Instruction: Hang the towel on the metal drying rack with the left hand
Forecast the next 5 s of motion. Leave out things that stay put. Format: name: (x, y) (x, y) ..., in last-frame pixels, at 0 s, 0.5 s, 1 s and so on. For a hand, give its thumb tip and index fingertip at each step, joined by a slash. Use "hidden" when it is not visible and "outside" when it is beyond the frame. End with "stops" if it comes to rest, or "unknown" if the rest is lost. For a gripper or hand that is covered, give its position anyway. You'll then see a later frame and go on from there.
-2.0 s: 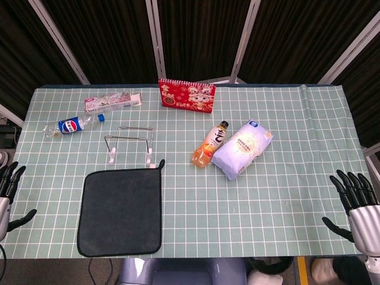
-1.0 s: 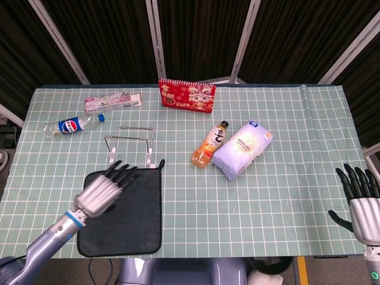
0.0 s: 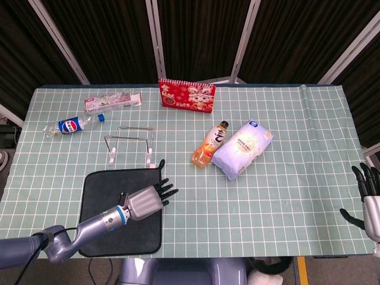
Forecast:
blue and dark grey towel: (121, 213) (121, 213) (121, 213) (121, 213) (121, 213) (120, 213) (117, 213) (111, 212) (107, 212) (102, 213) (100, 213)
left robot hand: (157, 206)/(168, 202) (159, 208)/(170, 204) (159, 208)/(169, 204) (158, 207)/(167, 203) (160, 207)/(170, 204) (156, 207)/(165, 204) (147, 209)/(156, 204) (126, 209)/(133, 207) (110, 210)/(116, 207) (96, 211)/(103, 207) (88, 211)/(95, 207)
right robot hand: (341, 210)/(353, 167) (341, 210)/(353, 167) (341, 210)/(353, 167) (340, 210)/(352, 167) (340, 210)/(352, 167) (340, 211)/(351, 167) (338, 212)/(349, 169) (335, 214)/(345, 171) (334, 215)/(344, 172) stops

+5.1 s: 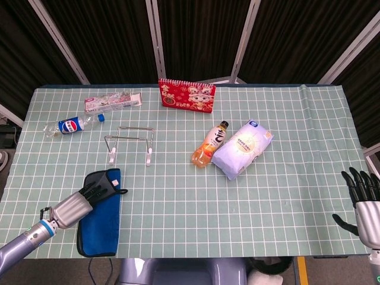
left robot hand: (87, 211)/(94, 207) (84, 211)/(91, 207) (80, 213)/(92, 204) (70, 219)/(94, 193) (75, 211)/(93, 181) (95, 205)/(116, 176) (106, 198)/(125, 171) (105, 194)/(120, 173) (102, 194)/(114, 181) (101, 195)/(114, 180) (98, 191)/(108, 179)

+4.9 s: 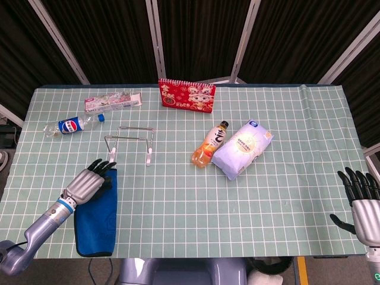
left robot hand: (99, 191)/(109, 179) (94, 191)/(103, 178) (74, 186)/(83, 167) (81, 181)/(90, 164) (95, 178)/(103, 163) (105, 178)/(112, 164) (107, 180)/(114, 167) (107, 181)/(113, 169) (107, 181)/(112, 170) (107, 182)/(110, 172) (107, 182)/(110, 172)

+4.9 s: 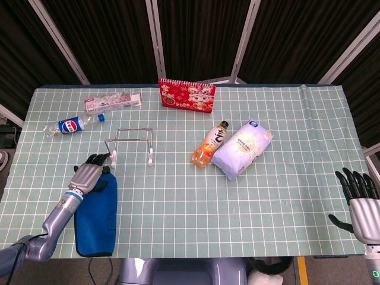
blue and dark grey towel: (96, 213) (96, 213) (96, 214) (96, 215) (101, 210) (109, 196) (120, 171) (121, 156) (123, 146) (125, 143) (127, 142)
left robot hand: (106, 182)/(109, 172) (107, 181)/(111, 170) (104, 184)/(107, 174) (102, 186)/(105, 176) (101, 182)/(105, 172) (102, 171)/(106, 160) (107, 150)/(111, 138) (109, 134)/(113, 123) (117, 122)/(122, 112) (124, 117)/(128, 108) (130, 116)/(137, 103)
right robot hand: (329, 215)/(336, 172) (329, 215)/(336, 172) (328, 216)/(335, 172) (329, 216)/(336, 173) (330, 216)/(337, 173) (331, 216)/(339, 173) (332, 215)/(341, 172) (333, 215)/(343, 171) stops

